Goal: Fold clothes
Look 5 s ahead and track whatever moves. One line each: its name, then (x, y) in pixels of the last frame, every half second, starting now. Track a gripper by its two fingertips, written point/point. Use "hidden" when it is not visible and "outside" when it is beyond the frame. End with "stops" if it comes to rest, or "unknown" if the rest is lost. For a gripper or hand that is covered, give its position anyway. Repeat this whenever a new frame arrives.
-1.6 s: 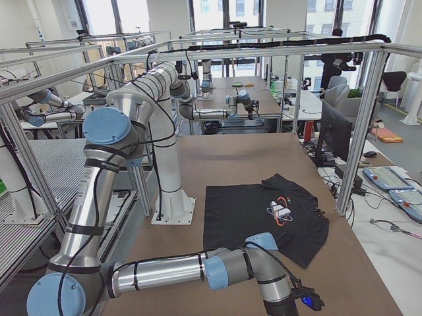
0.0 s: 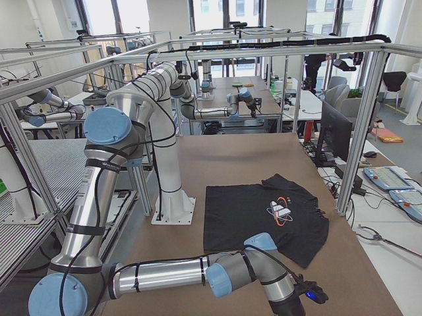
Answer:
left gripper: (253, 118)/(255, 117) (256, 118)/(258, 118) (259, 119)/(261, 118) (267, 133)/(270, 132) (271, 146)/(273, 145) (272, 158)/(274, 156) (273, 169)/(275, 167) (274, 175)/(276, 173) (275, 176)/(277, 174) (276, 175)/(278, 173) (277, 173)/(279, 172)

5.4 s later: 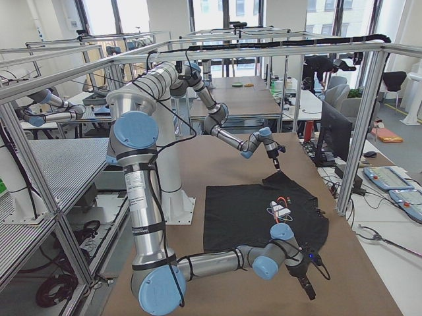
left gripper: (278, 171)/(280, 171) (282, 184)/(283, 183) (284, 190)/(286, 189) (285, 191)/(287, 190) (286, 193)/(288, 191) (286, 194)/(288, 192) (286, 194)/(288, 192) (285, 194)/(287, 192) (285, 194)/(287, 192) (286, 192)/(288, 190) (286, 190)/(288, 188)
right gripper: (311, 300)/(315, 296) (311, 300)/(315, 296) (311, 297)/(315, 293) (312, 292)/(316, 288) (313, 287)/(317, 283) (311, 282)/(315, 278) (307, 276)/(311, 273) (303, 271)/(307, 268) (302, 267)/(305, 265) (304, 254)/(306, 252) (304, 241)/(307, 240)

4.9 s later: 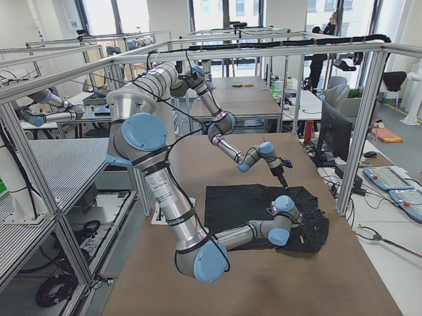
left gripper: (286, 190)/(288, 188) (286, 190)/(288, 188) (286, 189)/(288, 187) (286, 188)/(288, 186) (275, 185)/(277, 183) (262, 182)/(264, 180) (249, 179)/(251, 177) (232, 182)/(234, 180) (215, 186)/(217, 184) (208, 187)/(210, 185) (207, 187)/(209, 185)
right gripper: (305, 244)/(307, 242) (301, 233)/(304, 231) (298, 222)/(301, 220) (294, 211)/(298, 209) (281, 212)/(284, 210) (265, 215)/(269, 213) (250, 217)/(254, 215) (232, 224)/(236, 221) (215, 230)/(219, 227) (208, 233)/(212, 229) (208, 233)/(212, 230)

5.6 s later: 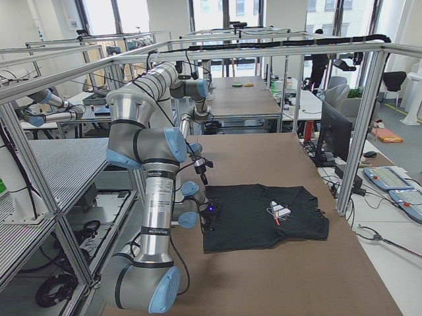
left gripper: (206, 188)/(208, 186) (206, 187)/(208, 185) (206, 187)/(208, 185) (206, 186)/(208, 185) (206, 186)/(208, 185) (206, 186)/(208, 186) (206, 186)/(208, 186) (206, 186)/(208, 186) (206, 186)/(208, 186) (206, 186)/(208, 186) (210, 178)/(212, 177)
right gripper: (208, 234)/(212, 230) (208, 234)/(212, 231) (208, 234)/(212, 231) (206, 239)/(210, 236) (203, 248)/(206, 245) (199, 256)/(203, 253) (201, 255)/(203, 253) (202, 254)/(204, 252) (203, 253)/(204, 252) (203, 252)/(204, 252) (209, 243)/(210, 243)

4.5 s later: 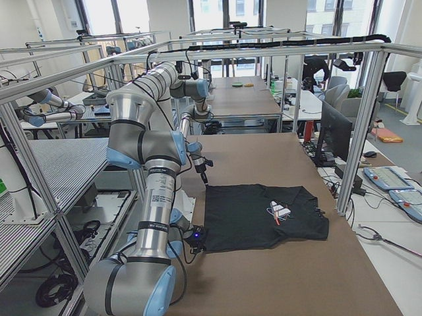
black printed t-shirt: (262, 216) (263, 214) (264, 212) (264, 210) (254, 206) (250, 207) (248, 210) (247, 212) (251, 211) (256, 211) (258, 210)
left gripper: (206, 186)/(208, 186) (211, 177)/(212, 176) (215, 168)/(216, 167) (218, 160)/(219, 159) (209, 158)/(210, 158) (211, 157)/(212, 157) (218, 156)/(219, 156) (226, 155)/(227, 155) (236, 156)/(238, 156) (247, 158)/(248, 158) (256, 164)/(257, 164)
right gripper: (203, 252)/(204, 251) (209, 243)/(211, 242) (215, 233)/(217, 232) (218, 224)/(220, 223) (203, 214)/(205, 213) (202, 212)/(204, 211) (208, 213)/(210, 213) (215, 215)/(217, 214) (235, 214)/(237, 213) (253, 215)/(255, 213) (266, 218)/(268, 217)

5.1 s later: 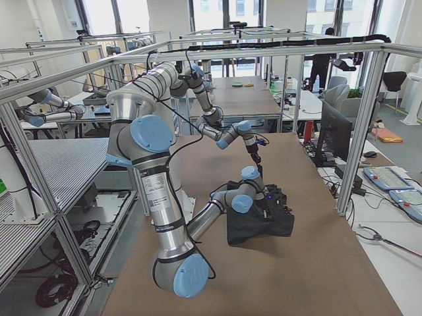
left gripper: (258, 166)/(260, 165) (262, 168)/(263, 168) (266, 171)/(267, 170) (269, 173)/(271, 172) (263, 173)/(265, 172) (256, 172)/(258, 171) (249, 173)/(251, 172) (241, 178)/(243, 176) (236, 181)/(239, 179) stops
right gripper: (270, 219)/(272, 218) (275, 224)/(277, 223) (280, 229)/(283, 228) (286, 235)/(288, 233) (285, 234)/(289, 233) (285, 234)/(288, 232) (284, 233)/(288, 231) (282, 231)/(286, 229) stops

